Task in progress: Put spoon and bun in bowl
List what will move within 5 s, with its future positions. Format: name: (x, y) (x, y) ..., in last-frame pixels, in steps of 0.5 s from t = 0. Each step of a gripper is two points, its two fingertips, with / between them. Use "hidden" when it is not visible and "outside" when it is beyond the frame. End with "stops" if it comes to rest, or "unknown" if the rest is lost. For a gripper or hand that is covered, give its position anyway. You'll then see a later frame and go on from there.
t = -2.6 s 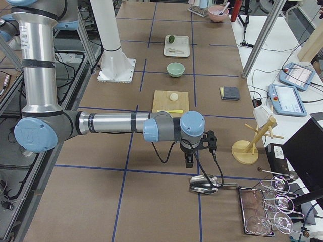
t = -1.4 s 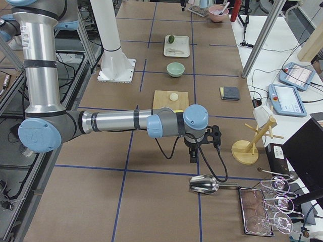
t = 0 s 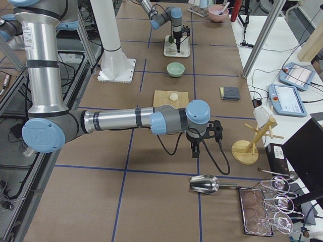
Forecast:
white spoon: (176, 51) (176, 51) (176, 51) (176, 51) (176, 49) (176, 47) (179, 45) (183, 43) (183, 48) (182, 54) (181, 58)
robot's left gripper: (178, 47)/(178, 52) (178, 47)/(178, 52) (178, 47)/(177, 53) (177, 49)/(176, 53) (177, 51)/(177, 52) (176, 46)/(176, 47) (179, 40)/(179, 41) (183, 43)/(183, 44) (184, 49)/(184, 50) (182, 55)/(182, 56) (181, 59)/(181, 60)
robot's right gripper: (193, 136)/(195, 154) (193, 135)/(195, 153) (194, 135)/(195, 153) (194, 135)/(195, 153) (194, 135)/(195, 152) (195, 126)/(196, 143) (187, 101)/(187, 115) (179, 90)/(178, 101) (172, 90)/(172, 100) stops

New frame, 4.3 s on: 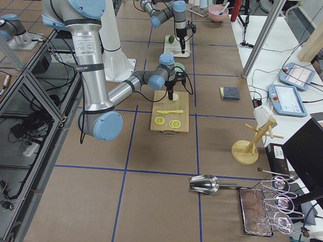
white spoon: (183, 52) (181, 56) (180, 59) (180, 60) hidden hidden hidden hidden hidden (182, 69) (182, 69)
round white bun: (174, 97) (174, 97) (174, 97) (174, 97) (177, 95) (179, 93) (179, 91) (180, 88) (179, 83) (178, 78) (179, 72)
robot's left gripper: (182, 53)/(183, 54) (181, 58)/(181, 59) (180, 60)/(180, 61) (179, 60)/(179, 61) (178, 63)/(179, 64) (177, 66)/(177, 67) (179, 67)/(179, 68) (180, 66)/(180, 68) (178, 59)/(179, 64) (184, 48)/(184, 53) (191, 31)/(190, 38)
robot's right gripper: (171, 89)/(172, 99) (173, 88)/(173, 98) (173, 91)/(173, 100) (173, 94)/(173, 101) (175, 96)/(175, 97) (179, 91)/(179, 93) (179, 89)/(179, 90) (179, 88)/(179, 89) (179, 87)/(179, 88) (178, 78)/(178, 79) (178, 69)/(178, 70)

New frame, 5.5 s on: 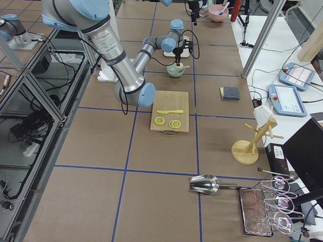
round white bun: (179, 66) (177, 67) (174, 69) (173, 70) (173, 70) hidden hidden hidden (173, 70) stops
robot's left gripper: (198, 18)/(195, 25) (198, 14)/(195, 21) (198, 13)/(195, 20) (199, 12)/(195, 20) (200, 4)/(196, 11) outside outside outside outside outside outside
robot's right gripper: (178, 65)/(178, 66) (176, 64)/(175, 66) (176, 58)/(175, 66) (177, 56)/(176, 65) (182, 62)/(181, 71) (187, 81)/(188, 91) (189, 106)/(193, 119) (188, 131)/(191, 148) (187, 145)/(190, 162) (189, 147)/(193, 165) (190, 147)/(193, 165)

